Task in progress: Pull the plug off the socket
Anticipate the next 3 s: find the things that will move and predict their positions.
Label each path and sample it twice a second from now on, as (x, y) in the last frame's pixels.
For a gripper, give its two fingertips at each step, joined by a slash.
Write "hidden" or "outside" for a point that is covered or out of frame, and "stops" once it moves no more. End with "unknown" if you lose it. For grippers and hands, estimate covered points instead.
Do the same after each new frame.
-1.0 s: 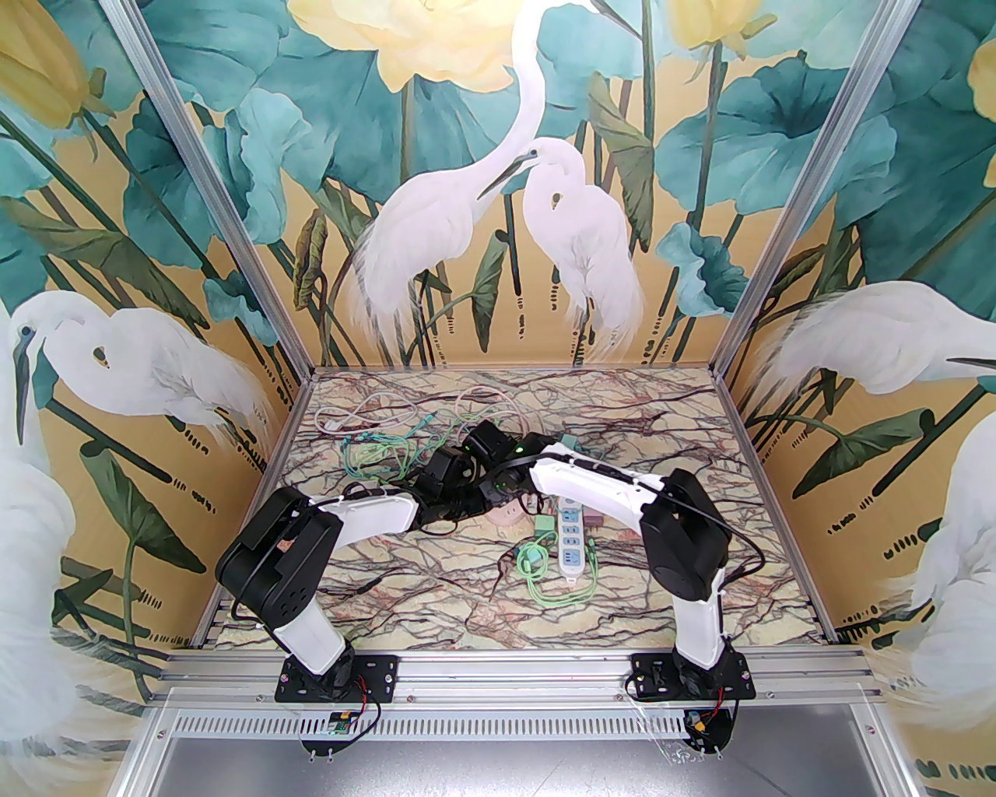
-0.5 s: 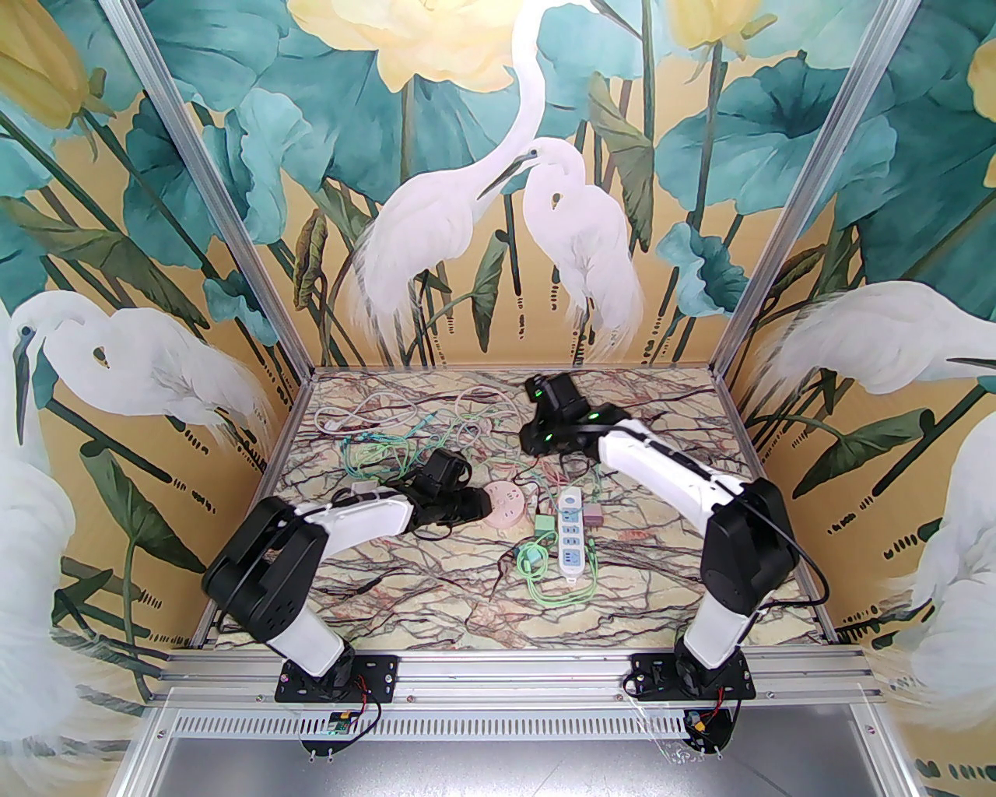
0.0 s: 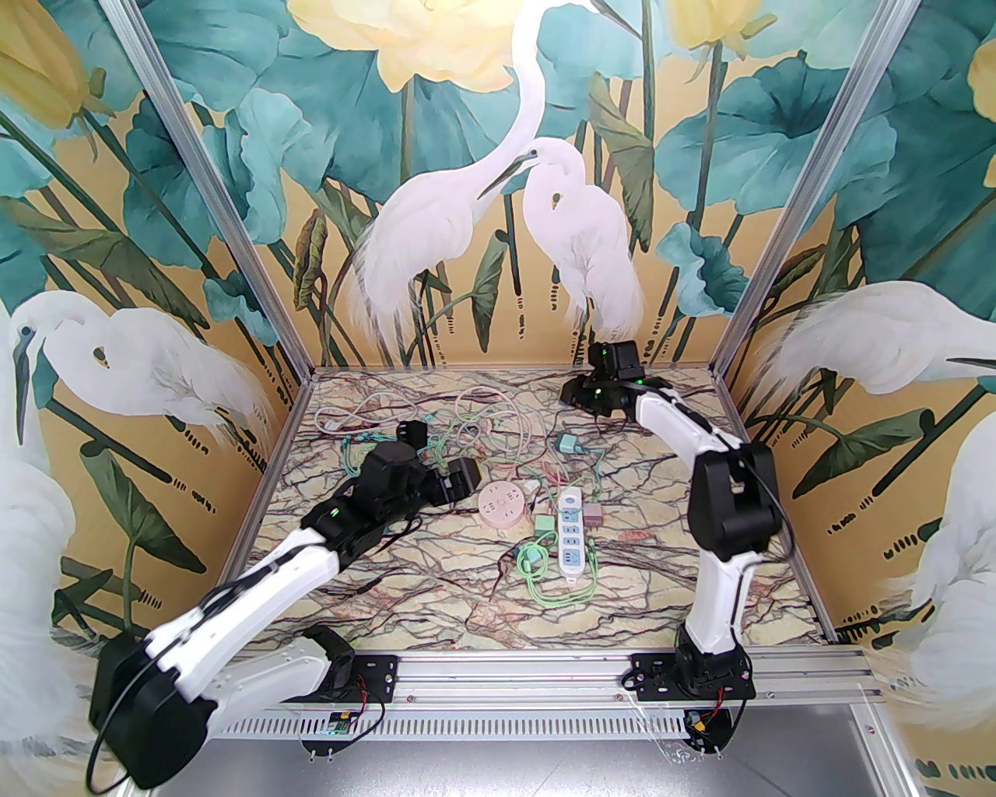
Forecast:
left gripper: (478, 489)/(473, 464) (462, 506)/(458, 484) (452, 517)/(447, 496) (446, 510)/(441, 488) (434, 499)/(429, 478) (417, 489)/(413, 469) (399, 480)/(397, 460)
right gripper: (563, 402)/(571, 386) (572, 410)/(570, 392) (582, 418)/(570, 396) (602, 433)/(595, 411) (619, 449)/(623, 429) (626, 459)/(629, 439) (633, 468)/(635, 450)

